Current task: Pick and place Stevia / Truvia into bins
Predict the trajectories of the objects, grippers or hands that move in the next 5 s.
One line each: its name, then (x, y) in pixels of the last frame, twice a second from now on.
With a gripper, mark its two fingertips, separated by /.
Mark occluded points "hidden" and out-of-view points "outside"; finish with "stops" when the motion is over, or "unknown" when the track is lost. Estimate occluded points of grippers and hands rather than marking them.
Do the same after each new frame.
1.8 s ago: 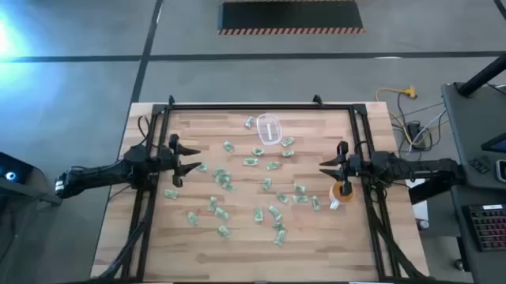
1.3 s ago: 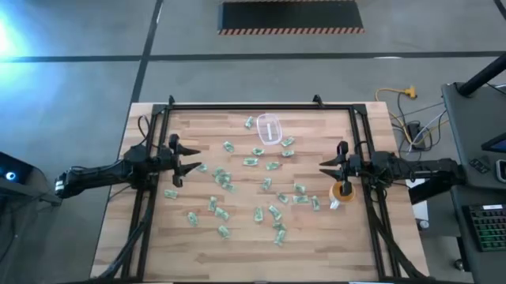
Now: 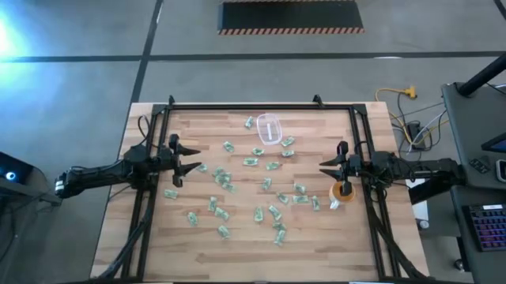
robot's left gripper: (202, 154)/(203, 163) (202, 154)/(203, 163) (202, 154)/(203, 163) (202, 154)/(203, 163) (202, 154)/(203, 163) (202, 154)/(203, 163) (202, 153)/(203, 163) (199, 148)/(199, 158) (200, 147)/(201, 156) (210, 151)/(211, 161) (220, 135)/(223, 145)
robot's right gripper: (319, 169)/(319, 165) (319, 169)/(319, 165) (319, 169)/(319, 165) (319, 169)/(319, 165) (319, 169)/(319, 165) (319, 169)/(319, 165) (320, 168)/(320, 164) (320, 167)/(320, 164) (318, 169)/(318, 165) (319, 173)/(319, 169) (328, 164)/(328, 160)

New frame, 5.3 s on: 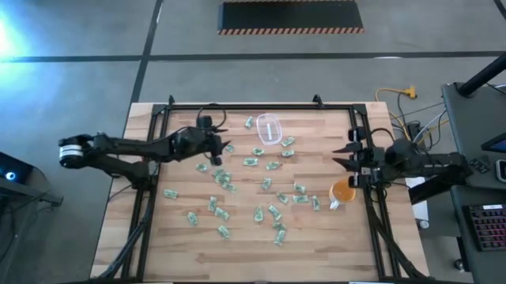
green sweetener packet: (249, 122) (249, 122) (249, 122) (249, 122) hidden hidden hidden hidden (267, 124) (269, 128) (271, 133)
robot's left gripper: (228, 129)/(230, 138) (226, 134)/(227, 143) (232, 124)/(233, 133) (246, 116)/(248, 123) (250, 117)/(252, 124) (248, 117)/(250, 124) (247, 122)/(248, 125) (244, 117)/(244, 118) (263, 122)/(263, 122) (266, 124)/(266, 126) (243, 130)/(243, 138)
robot's right gripper: (331, 157)/(331, 152) (291, 160)/(291, 156) (284, 162)/(284, 158) (295, 161)/(295, 157) (299, 160)/(299, 156) (297, 161)/(298, 156) (297, 161)/(298, 156) (302, 160)/(303, 156) (302, 149)/(303, 145) (302, 150)/(303, 146) (292, 158)/(293, 154)

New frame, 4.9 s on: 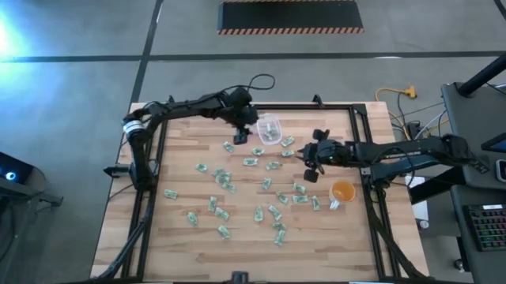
green sweetener packet: (288, 153) (288, 153) hidden hidden hidden (281, 143) (274, 135) (268, 132) (267, 136) stops
green sweetener packet: (229, 147) (229, 147) (229, 147) (229, 147) (229, 147) (229, 148) (228, 150) (228, 151) (229, 151) (231, 150) (253, 140)
robot's left gripper: (250, 126)/(250, 134) (225, 138)/(225, 146) (215, 136)/(216, 145) (214, 137)/(216, 145) (227, 135)/(228, 144) (230, 138)/(230, 146) (228, 143)/(228, 151) (227, 145)/(227, 152) (226, 148)/(226, 154) (230, 148)/(230, 148) (250, 136)/(250, 136)
robot's right gripper: (295, 156)/(296, 153) (288, 155)/(288, 152) (288, 156)/(289, 152) (288, 155)/(288, 152) (290, 154)/(290, 154) (289, 152)/(289, 152) (274, 137)/(274, 137) (272, 135)/(273, 131) (278, 139)/(280, 132) (298, 159)/(299, 154) (301, 151)/(302, 148)

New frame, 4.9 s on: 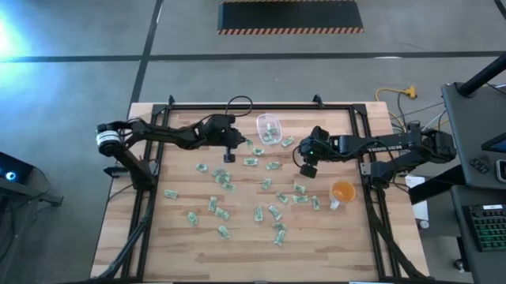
green sweetener packet: (249, 143) (270, 131) stops
green sweetener packet: (288, 142) (288, 142) (288, 142) (288, 142) (288, 142) hidden hidden hidden (272, 136) stops
robot's left gripper: (246, 139)/(246, 139) (265, 129)/(265, 129) (264, 122)/(265, 129) (246, 144)/(245, 152) (233, 150)/(232, 158) (231, 147)/(231, 156) (233, 149)/(233, 158) (244, 154)/(243, 162) (250, 157)/(248, 165) (248, 158)/(247, 166) (247, 162)/(247, 165)
robot's right gripper: (302, 154)/(304, 150) (297, 147)/(298, 144) (293, 147)/(295, 143) (291, 146)/(293, 141) (287, 145)/(288, 140) (286, 145)/(287, 142) (293, 139)/(293, 139) (279, 131)/(279, 131) (270, 137)/(270, 135) (273, 137)/(275, 131) (285, 141)/(286, 137)

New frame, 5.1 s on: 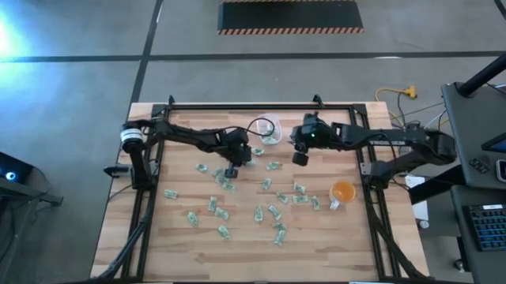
green sweetener packet: (248, 163) (256, 150) (268, 137) stops
green sweetener packet: (273, 166) (273, 166) (273, 166) (273, 166) (275, 166) (276, 166) (271, 152) (268, 138) stops
robot's left gripper: (246, 162)/(246, 163) (251, 149)/(251, 149) (267, 134)/(267, 134) (263, 127)/(264, 134) (253, 130)/(254, 140) (241, 142)/(242, 152) (250, 145)/(249, 155) (253, 151)/(252, 161) (255, 150)/(254, 160) (259, 153)/(258, 161) (254, 158)/(254, 158)
robot's right gripper: (290, 141)/(291, 137) (291, 162)/(292, 159) (279, 166)/(279, 163) (275, 168)/(275, 165) (278, 167)/(278, 165) (280, 170)/(280, 170) (273, 150)/(273, 150) (272, 134)/(272, 133) (272, 138)/(274, 131) (278, 148)/(279, 142) (281, 154)/(281, 149)

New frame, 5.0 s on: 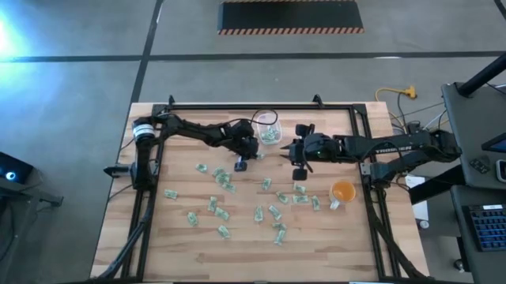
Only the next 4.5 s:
green sweetener packet: (258, 155) (259, 141) (270, 130) stops
green sweetener packet: (300, 189) (300, 189) (300, 189) (298, 188) (296, 188) (291, 182) (280, 155) (269, 130) (267, 132) (266, 135)
robot's left gripper: (254, 158)/(254, 158) (258, 143)/(258, 143) (268, 131)/(268, 131) (265, 125)/(265, 134) (251, 138)/(251, 148) (239, 144)/(239, 154) (217, 153)/(219, 163) (219, 158)/(219, 168) (220, 160)/(220, 170) (222, 164)/(222, 173)
robot's right gripper: (281, 154)/(281, 149) (293, 157)/(294, 154) (296, 170)/(297, 166) (299, 177)/(300, 171) (296, 188)/(296, 183) (291, 186)/(291, 185) (278, 150)/(278, 150) (271, 128)/(272, 128) (268, 132)/(269, 129) (268, 132)/(270, 125)

